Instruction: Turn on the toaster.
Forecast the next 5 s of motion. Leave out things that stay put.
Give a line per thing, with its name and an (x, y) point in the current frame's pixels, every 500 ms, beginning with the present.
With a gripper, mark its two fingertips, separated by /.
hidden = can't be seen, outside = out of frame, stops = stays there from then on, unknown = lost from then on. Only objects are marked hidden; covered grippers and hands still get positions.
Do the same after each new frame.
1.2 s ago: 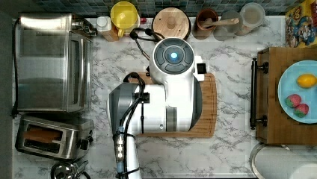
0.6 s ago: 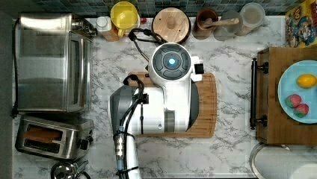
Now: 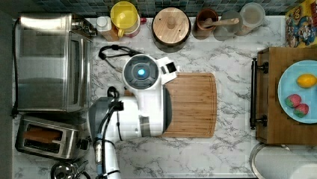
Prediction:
gripper: (147, 85)/(143, 84) (122, 102)/(117, 101) (106, 116)/(102, 116) (102, 129)/(97, 130) (105, 142)/(100, 144) (90, 145)/(86, 146) (88, 149)/(84, 150) (89, 147)/(85, 147) (89, 146)/(85, 147) (91, 145)/(87, 145) (94, 140)/(90, 141)

